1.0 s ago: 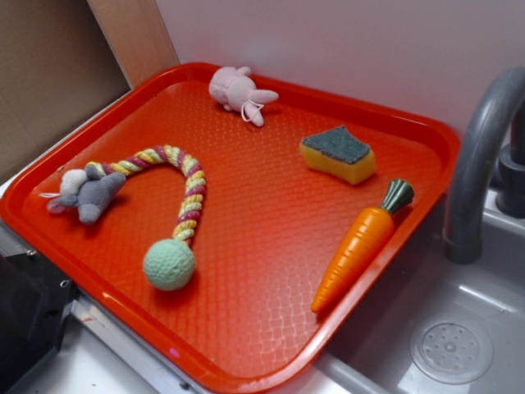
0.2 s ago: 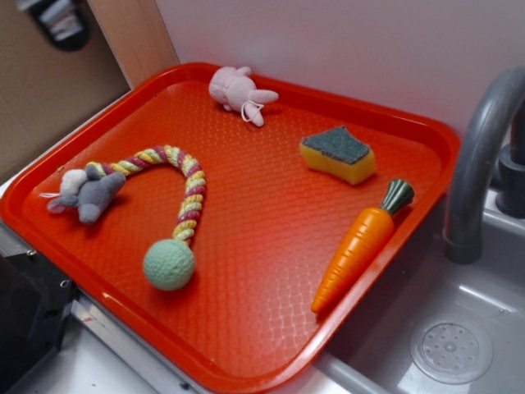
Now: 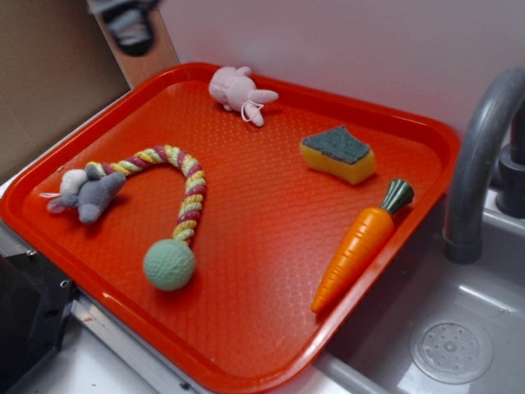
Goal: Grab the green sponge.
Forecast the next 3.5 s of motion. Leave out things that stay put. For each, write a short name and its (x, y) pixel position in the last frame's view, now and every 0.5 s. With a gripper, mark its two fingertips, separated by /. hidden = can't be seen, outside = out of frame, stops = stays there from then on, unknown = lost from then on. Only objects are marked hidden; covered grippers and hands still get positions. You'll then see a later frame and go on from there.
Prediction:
green and yellow sponge: (338, 155) (338, 155) (338, 155) (342, 154) (348, 154) (342, 144) (295, 83) (193, 66)
black robot gripper: (137, 52)/(135, 16) (257, 98)/(259, 54) (304, 166)/(326, 111) (304, 180)/(333, 131) (313, 186)/(336, 145) (310, 177)/(322, 141) (275, 121)/(277, 84) (188, 97)/(185, 66)

